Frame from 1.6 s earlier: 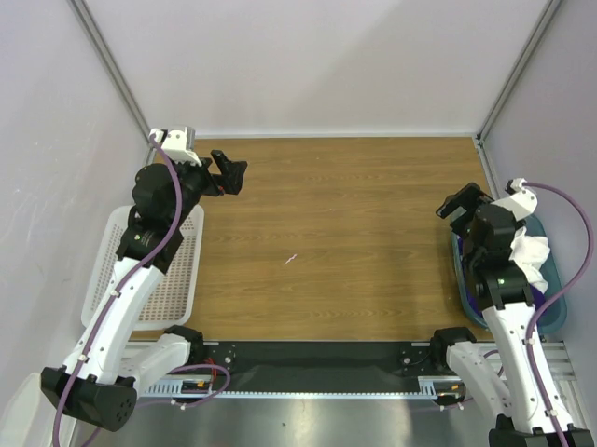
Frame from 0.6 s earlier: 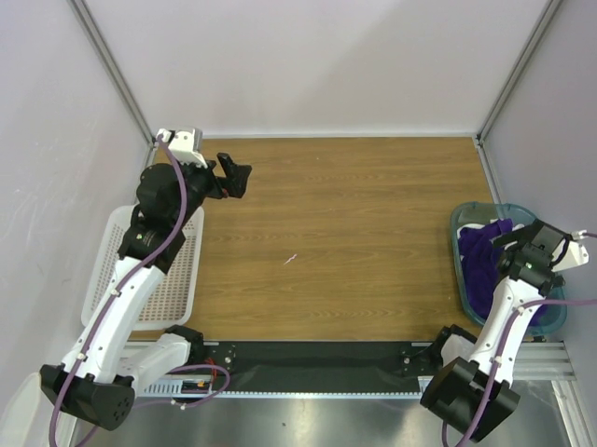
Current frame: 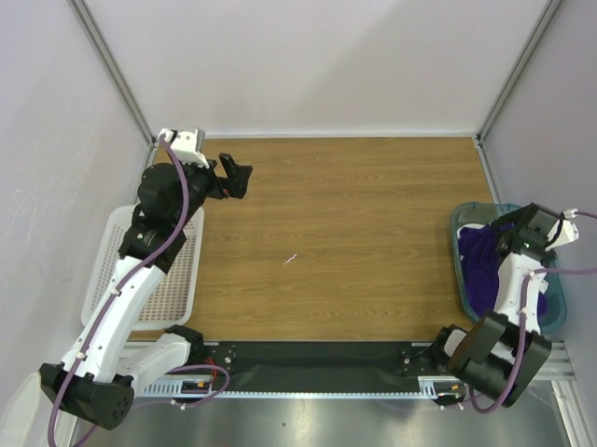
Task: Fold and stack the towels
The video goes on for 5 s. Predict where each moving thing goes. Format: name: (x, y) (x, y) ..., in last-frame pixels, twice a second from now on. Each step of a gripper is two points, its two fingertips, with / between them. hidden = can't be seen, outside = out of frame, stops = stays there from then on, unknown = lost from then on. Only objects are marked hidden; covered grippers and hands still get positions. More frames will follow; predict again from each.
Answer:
purple towel: (489, 268) (487, 264) (481, 259) (401, 235) (321, 211) (311, 234) (319, 236) (327, 239) (334, 241) (334, 241) (329, 238)
robot's left gripper: (217, 161)/(251, 166) (218, 162)/(251, 167) (218, 162)/(251, 168) (217, 162)/(250, 168) (209, 162)/(244, 166) (205, 162)/(240, 164) (256, 183)/(278, 183) (276, 241)/(291, 241) (290, 247)/(301, 247) (297, 247)/(297, 247) (283, 223)/(283, 223)
robot's right gripper: (497, 226)/(512, 254) (497, 236)/(501, 242) (501, 195)/(501, 195) (426, 115)/(426, 115) (316, 158)/(316, 158) (316, 236)/(316, 236) (339, 246)/(339, 246) (360, 243)/(360, 243) (359, 243)/(359, 243) (360, 244)/(360, 244) (362, 231)/(362, 231)

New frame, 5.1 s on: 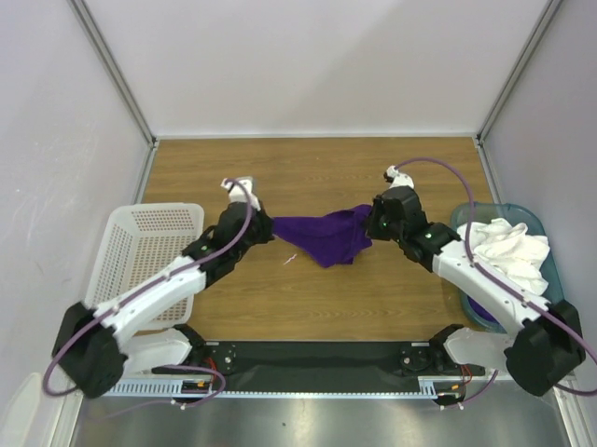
purple towel: (326, 236) (331, 248) (332, 259) (328, 263) (326, 264) (326, 264) (326, 264) (326, 264) (319, 260) (313, 259) (306, 261)
robot's left gripper: (272, 222)/(272, 222) (254, 255)/(254, 255) (247, 275)/(247, 275) (246, 272)/(271, 269) (271, 241)/(297, 240) (294, 231)/(316, 232) (296, 237)/(312, 238) (305, 237)/(305, 237) (281, 210)/(281, 210) (243, 234)/(243, 234) (228, 229)/(228, 229)
robot's right gripper: (364, 223)/(364, 223) (373, 208)/(373, 208) (370, 236)/(370, 236) (368, 266)/(373, 267) (365, 277)/(394, 283) (375, 250)/(406, 258) (377, 250)/(408, 258) (377, 250)/(407, 257) (368, 249)/(397, 257) (359, 247)/(386, 255) (357, 242)/(383, 249)

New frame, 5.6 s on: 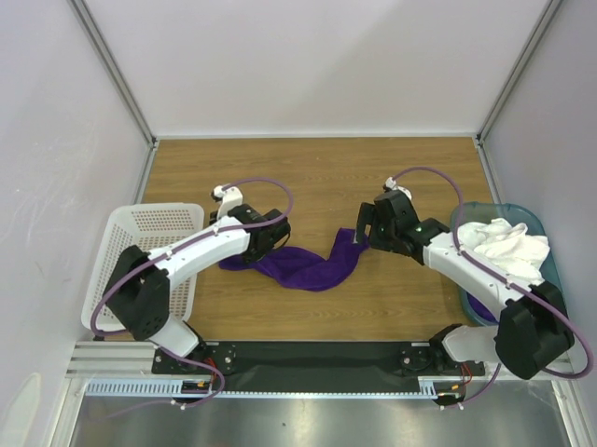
purple towel: (298, 264) (302, 265) (302, 265) (301, 265) (300, 262) (291, 194) (303, 216) (304, 251) (323, 262) (323, 251) (324, 243)
robot's left gripper: (206, 236)/(206, 236) (215, 241)/(215, 241) (221, 247)/(221, 247) (222, 249)/(222, 249) (220, 240)/(220, 240) (220, 170)/(220, 170) (201, 167)/(201, 167) (204, 223)/(204, 223) (232, 221)/(232, 221) (234, 203)/(234, 203) (227, 196)/(249, 191)
robot's right gripper: (354, 238)/(381, 244) (350, 244)/(377, 250) (357, 246)/(377, 251) (354, 241)/(364, 244) (356, 220)/(356, 220) (387, 166)/(387, 166) (424, 170)/(424, 170) (435, 225)/(435, 225) (417, 223)/(417, 223) (412, 207)/(412, 207) (402, 197)/(418, 207)

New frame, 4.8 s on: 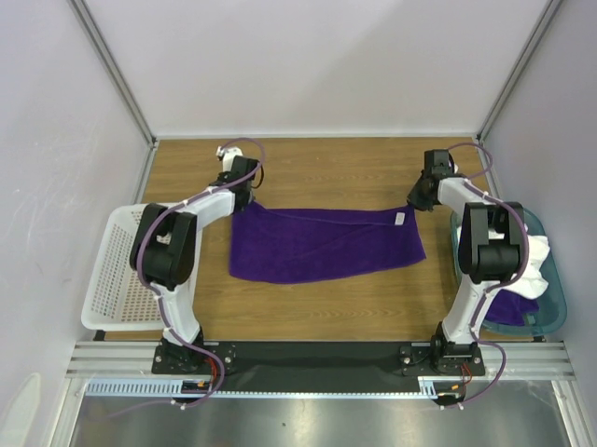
robot's left gripper: (233, 198)/(241, 196) (225, 190)/(253, 183) (241, 221)/(269, 215) (241, 225)/(268, 220) (241, 226)/(268, 221) (241, 228)/(268, 223) (240, 232)/(267, 227) (238, 238)/(265, 233) (240, 236)/(267, 232) (242, 249)/(268, 242) (226, 274)/(249, 263)
robot's right gripper: (410, 204)/(413, 206) (399, 195)/(417, 207) (398, 219)/(407, 228) (393, 215)/(401, 225) (397, 210)/(407, 219) (402, 217)/(402, 217) (407, 187)/(407, 187) (402, 171)/(406, 174) (393, 181)/(414, 193) (401, 232)/(423, 247) (408, 248)/(428, 261)

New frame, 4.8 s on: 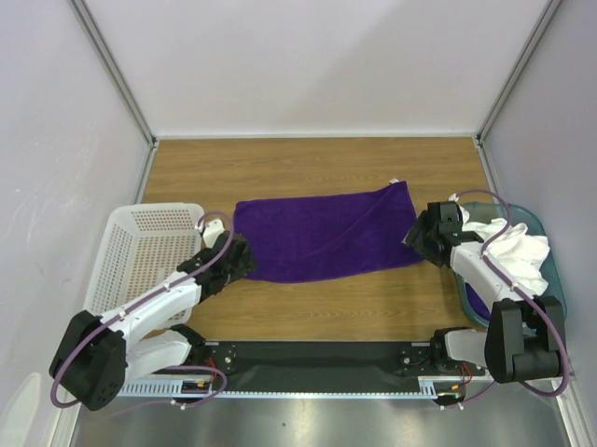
robot's left gripper: (229, 272)/(252, 262) (228, 273)/(253, 265) (240, 260)/(256, 256) (240, 267)/(248, 265) (237, 256)/(237, 256) (220, 281)/(244, 267) (232, 279)/(246, 271) (232, 275)/(232, 275) (219, 288)/(235, 279) (231, 291)/(246, 284) (235, 288)/(235, 288)
robot's right gripper: (407, 242)/(426, 256) (409, 248)/(429, 261) (409, 247)/(429, 261) (411, 248)/(430, 262) (412, 249)/(431, 263) (412, 249)/(431, 263) (412, 250)/(432, 263) (413, 254)/(433, 268) stops

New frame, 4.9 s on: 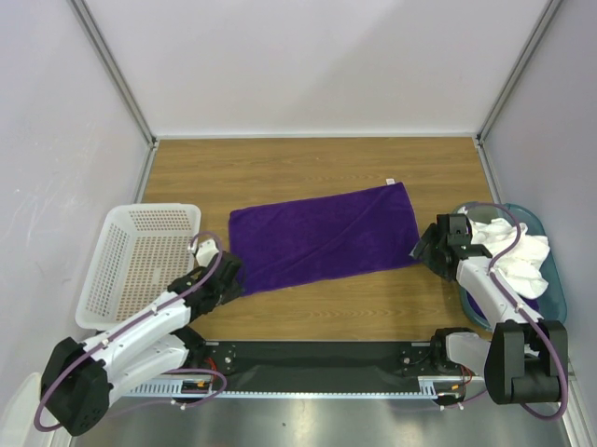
purple towel: (324, 239) (322, 241) (322, 241) (322, 241) (322, 242) (323, 243) (322, 246) (322, 247) (322, 249) (317, 257) (316, 260)
robot's left gripper: (236, 288)/(236, 288) (221, 299)/(236, 291) (229, 293)/(234, 291) (231, 294)/(231, 294) (227, 293)/(227, 293) (223, 292)/(223, 292) (222, 291)/(226, 289) (230, 296)/(239, 292) (228, 296)/(228, 296) (213, 302)/(213, 302) (207, 297)/(221, 290)
robot's right gripper: (415, 255)/(435, 270) (416, 257)/(437, 272) (416, 259)/(435, 272) (420, 256)/(429, 263) (420, 256)/(426, 261) (424, 266)/(424, 266) (421, 283)/(421, 283) (424, 281)/(424, 281) (426, 283)/(426, 283) (424, 287)/(424, 287) (409, 289)/(429, 307)

